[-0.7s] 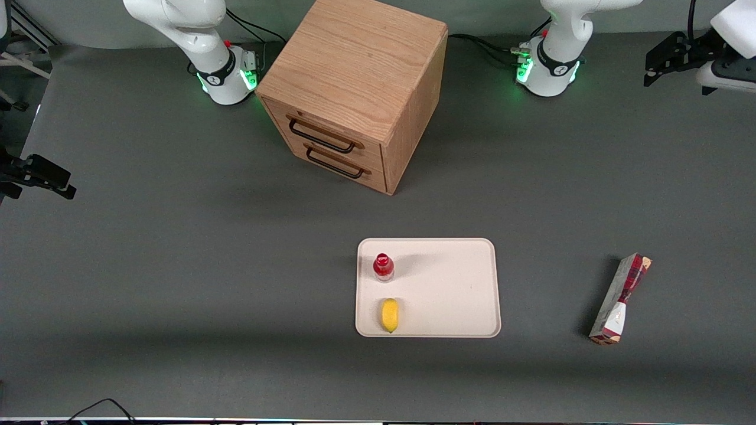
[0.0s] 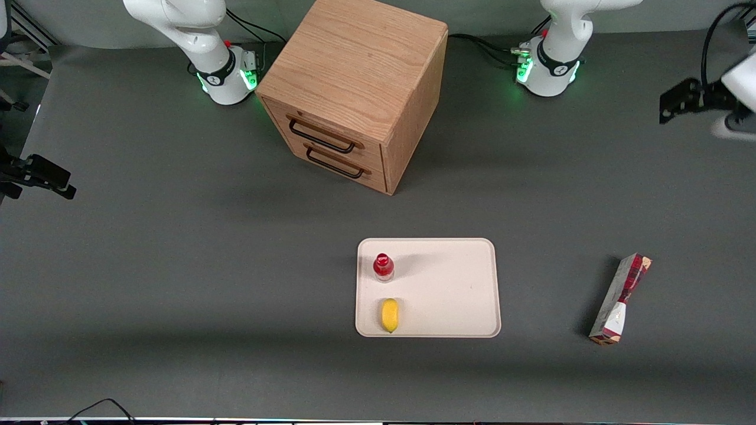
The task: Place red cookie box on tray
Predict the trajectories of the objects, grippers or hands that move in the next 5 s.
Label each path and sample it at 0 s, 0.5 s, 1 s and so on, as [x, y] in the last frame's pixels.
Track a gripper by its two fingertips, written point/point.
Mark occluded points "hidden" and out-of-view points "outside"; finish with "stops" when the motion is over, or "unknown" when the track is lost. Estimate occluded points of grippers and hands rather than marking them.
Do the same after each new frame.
red cookie box: [620, 299] [620, 299] [620, 299] [620, 299] [621, 299] [633, 298] [660, 272] [584, 241] [517, 260] [489, 279] [487, 282]
gripper: [661, 119]/[718, 124] [648, 218]/[696, 227] [647, 274]/[689, 290] [608, 291]/[642, 304] [608, 297]/[620, 302] [616, 299]/[619, 300] [651, 273]/[655, 274] [575, 239]/[579, 239] [496, 260]/[499, 260] [482, 284]/[487, 284] [483, 281]/[514, 283]

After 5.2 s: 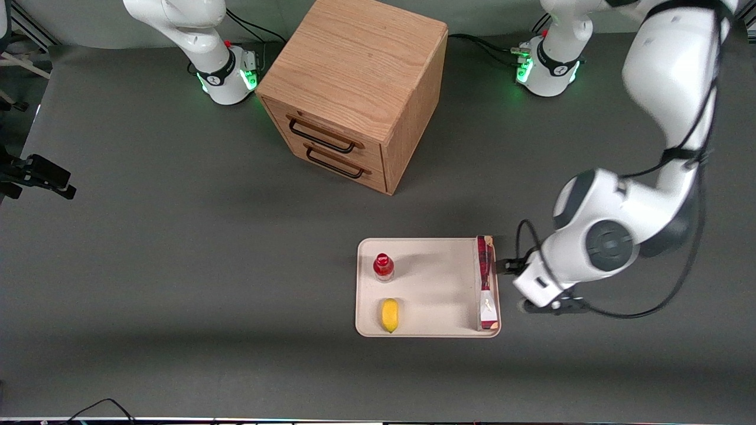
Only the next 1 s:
gripper: [503, 270]/[541, 270] [604, 185]/[653, 190] [645, 112]/[699, 118]

